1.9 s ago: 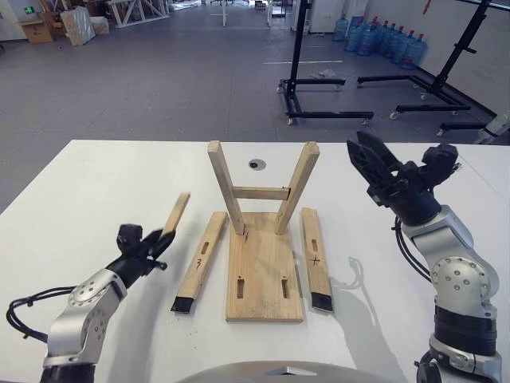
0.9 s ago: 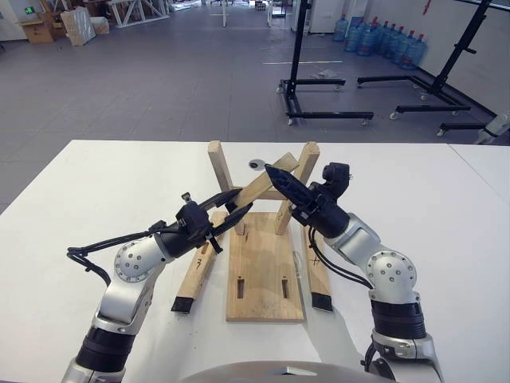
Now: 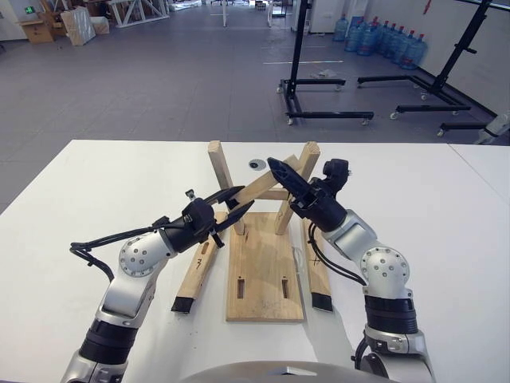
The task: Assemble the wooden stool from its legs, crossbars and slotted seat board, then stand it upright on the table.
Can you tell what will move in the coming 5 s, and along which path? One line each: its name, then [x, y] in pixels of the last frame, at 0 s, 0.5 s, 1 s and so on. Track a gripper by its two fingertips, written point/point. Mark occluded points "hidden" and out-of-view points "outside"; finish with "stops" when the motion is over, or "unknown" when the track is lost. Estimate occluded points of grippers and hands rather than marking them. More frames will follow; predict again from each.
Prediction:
short wooden crossbar: [264, 184] [307, 214] [333, 230] [333, 225] [335, 225] [340, 223] [344, 220] [345, 218] [345, 217] [346, 218] [350, 217]
wooden leg marked 4: [316, 258] [315, 258] [315, 258] [316, 258] [324, 257] [333, 253] [339, 249] [340, 247] stops
left gripper: [245, 186]/[255, 200] [220, 184]/[239, 199] [204, 183]/[230, 197] [204, 182]/[231, 195] [205, 182]/[231, 196] [207, 182]/[233, 196] stops
right gripper: [268, 158]/[272, 160] [308, 192]/[313, 193] [332, 210]/[338, 211] [331, 206]/[338, 207] [331, 207]/[339, 207] [335, 205]/[343, 205] [338, 202]/[349, 201] [337, 188]/[356, 187] [342, 143]/[358, 142] [333, 155]/[348, 155] [393, 146]/[410, 151]

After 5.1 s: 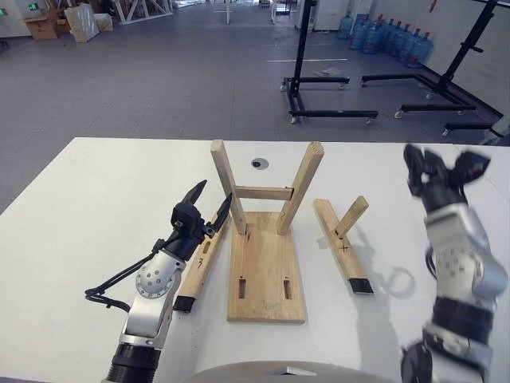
short wooden crossbar: [351, 217] [350, 216] [349, 214] [348, 213] [406, 98] [338, 136] [298, 163] [287, 169] [274, 189] [270, 236] [268, 246]
wooden leg marked 4: [343, 246] [343, 245] [343, 244] [343, 243] [355, 117] [276, 162] [248, 194] [243, 200] [228, 212] [217, 241] [220, 247]
left gripper: [207, 180]/[233, 192] [206, 182]/[232, 195] [206, 185]/[231, 198] [205, 188]/[229, 200] [214, 181]/[228, 189] [241, 184]/[244, 196] [234, 180]/[240, 187] [233, 175]/[234, 182] [222, 186]/[224, 199] [221, 214]/[222, 236] [225, 221]/[226, 242]
right gripper: [408, 144]/[426, 149] [386, 183]/[405, 186] [364, 222]/[384, 222] [343, 262]/[363, 259] [355, 160]/[375, 161] [308, 223]/[318, 207] [286, 245]/[293, 225] [286, 253]/[290, 233] [306, 245]/[308, 228] [337, 232]/[342, 221] [343, 234]/[347, 223]

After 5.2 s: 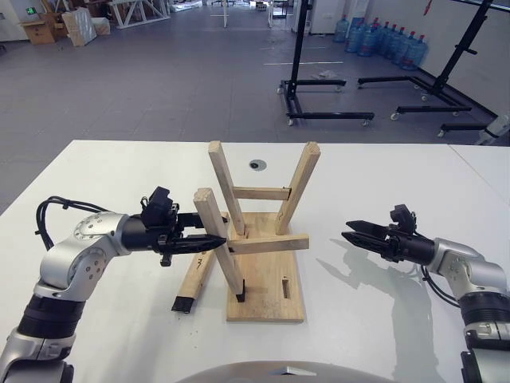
short wooden crossbar: [269, 244] [280, 262] [284, 275] stops
wooden leg marked 4: [221, 244] [232, 254] [231, 276] stops
wooden leg marked 3: [201, 261] [201, 261] [201, 261] [201, 261] [196, 260] [191, 259] [176, 253] [166, 252] [168, 253] [145, 218] [201, 182]
left gripper: [227, 219]/[227, 240] [241, 239]/[244, 265] [222, 255]/[227, 292] [194, 242]/[215, 247] [189, 243]/[211, 248] [184, 245]/[206, 249] [169, 241]/[190, 245] [163, 240]/[181, 245] [168, 241]/[183, 250] [142, 208]/[159, 214] [191, 179]/[203, 192]
right gripper: [341, 233]/[346, 223] [340, 238]/[345, 226] [340, 245]/[345, 233] [341, 258]/[350, 247] [333, 262]/[343, 251] [326, 266]/[336, 255] [327, 264]/[337, 253] [327, 261]/[338, 250] [324, 261]/[335, 250] [325, 261]/[336, 249] [304, 194]/[312, 189]

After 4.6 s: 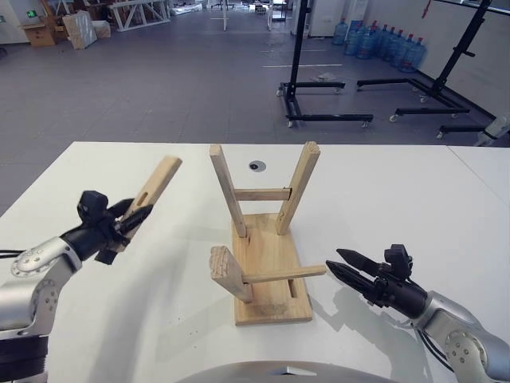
wooden leg marked 4: [231, 275] [230, 276] [230, 276] [230, 276] [230, 276] [230, 276] [230, 276] [230, 276] [228, 272] [226, 269] [224, 267]
wooden leg marked 3: [139, 210] [216, 175] [254, 184] [260, 190] [284, 207] [313, 228] [332, 241] [335, 244] [332, 245] [334, 253] [333, 259]
left gripper: [135, 199]/[153, 205] [205, 174]/[215, 189] [241, 184]/[250, 201] [247, 188]/[257, 206] [227, 181]/[237, 196] [202, 172]/[213, 184] [186, 167]/[198, 177] [185, 167]/[198, 177] [187, 169]/[200, 179] [187, 174]/[200, 184] [188, 176]/[201, 186]
right gripper: [326, 261]/[336, 249] [299, 177]/[306, 174] [265, 180]/[260, 162] [257, 184]/[253, 170] [282, 201]/[277, 189] [312, 221]/[307, 209] [331, 237]/[325, 223] [334, 246]/[326, 228] [326, 254]/[318, 231] [325, 266]/[318, 240] [324, 273]/[317, 246]

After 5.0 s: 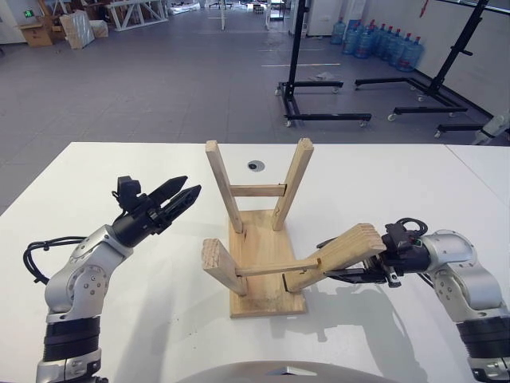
short wooden crossbar: [278, 268] [280, 267] [277, 266] [272, 268] [268, 273] [266, 275] [285, 261] [311, 237] [317, 225] [315, 215] [312, 204]
wooden leg marked 4: [224, 267] [226, 269] [224, 270] [219, 271] [213, 271] [210, 271] [235, 261] [270, 241] [278, 229] [277, 217] [275, 205]
wooden leg marked 3: [333, 259] [335, 258] [329, 256] [324, 259] [323, 269] [322, 274] [335, 255] [354, 226] [356, 215] [353, 206] [350, 197]
slotted wooden seat board: [263, 263] [263, 263] [260, 263] [257, 264] [257, 267] [257, 268] [267, 259] [282, 241] [286, 232] [287, 224] [288, 214]
wooden leg: [224, 187] [221, 188] [217, 188] [215, 188] [221, 188] [225, 188] [230, 184] [241, 174] [248, 167] [251, 160] [254, 152]
wooden leg marked 2: [292, 184] [289, 183] [285, 183] [283, 183] [291, 188] [294, 190] [296, 181] [303, 166] [307, 160] [309, 155] [310, 149]
short wooden crossbar: [257, 191] [255, 191] [251, 191] [248, 191] [255, 193] [259, 194] [262, 188] [271, 175] [277, 168] [280, 162] [282, 155]
left gripper: [188, 176]/[202, 186] [194, 179]/[208, 189] [203, 184]/[218, 193] [202, 188]/[216, 198] [188, 216]/[199, 231] [198, 263]/[207, 286] [233, 288]/[246, 316] [258, 266]/[273, 289] [264, 255]/[279, 276] [263, 246]/[278, 264] [262, 236]/[279, 253]
right gripper: [324, 274]/[316, 246] [326, 272]/[318, 245] [320, 271]/[311, 244] [315, 275]/[308, 247] [324, 289]/[322, 256] [334, 294]/[335, 259] [350, 265]/[363, 238] [355, 202]/[385, 187] [364, 149]/[407, 140] [384, 110]/[441, 95] [363, 111]/[417, 86]

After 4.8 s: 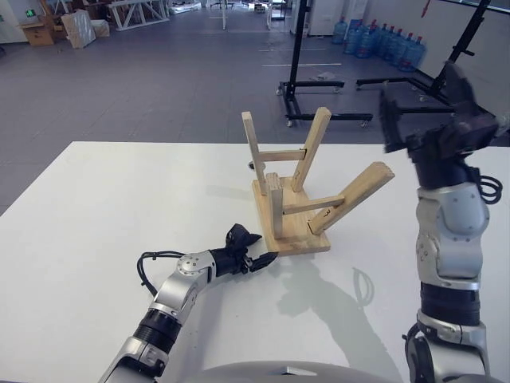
short wooden crossbar: [313, 205] [311, 204] [309, 202] [308, 200] [307, 200] [298, 200] [295, 200] [293, 201] [294, 201] [299, 202] [302, 201]
wooden leg marked 4: [276, 206] [275, 203] [274, 200] [272, 198] [271, 197] [261, 194] [260, 198] [259, 201] [261, 204] [267, 205] [270, 206]
wooden leg marked 3: [351, 198] [348, 197] [346, 195] [346, 193] [346, 193] [338, 194] [335, 193] [332, 192] [330, 191] stops
slotted wooden seat board: [288, 215] [288, 214] [287, 213] [286, 211] [287, 211] [282, 210] [278, 212] [275, 215] stops
wooden leg: [254, 152] [254, 152] [254, 151] [253, 149] [255, 148] [254, 146] [246, 148] [238, 151] [233, 154] [231, 158] [230, 160]
wooden leg marked 2: [311, 149] [310, 149] [309, 149] [309, 146] [311, 146] [312, 146] [304, 146] [295, 145] [288, 145] [284, 146] [282, 145]
short wooden crossbar: [282, 156] [282, 155] [281, 154] [281, 151] [283, 150] [283, 150] [275, 151] [266, 152] [260, 154] [258, 156] [256, 156]
left gripper: [262, 236]/[279, 253] [262, 237]/[278, 254] [262, 236]/[278, 254] [256, 226]/[273, 244] [240, 193]/[260, 216] [261, 167]/[280, 195] [269, 170]/[286, 200] [278, 173]/[291, 205] [282, 179]/[295, 211] [281, 186]/[294, 218] [281, 191]/[294, 223]
right gripper: [383, 86]/[449, 62] [339, 139]/[380, 113] [307, 174]/[333, 146] [335, 141]/[383, 118] [400, 128]/[448, 125] [364, 153]/[400, 148] [362, 145]/[403, 138] [360, 138]/[407, 128] [342, 142]/[386, 127] [302, 163]/[331, 139] [288, 158]/[315, 129]

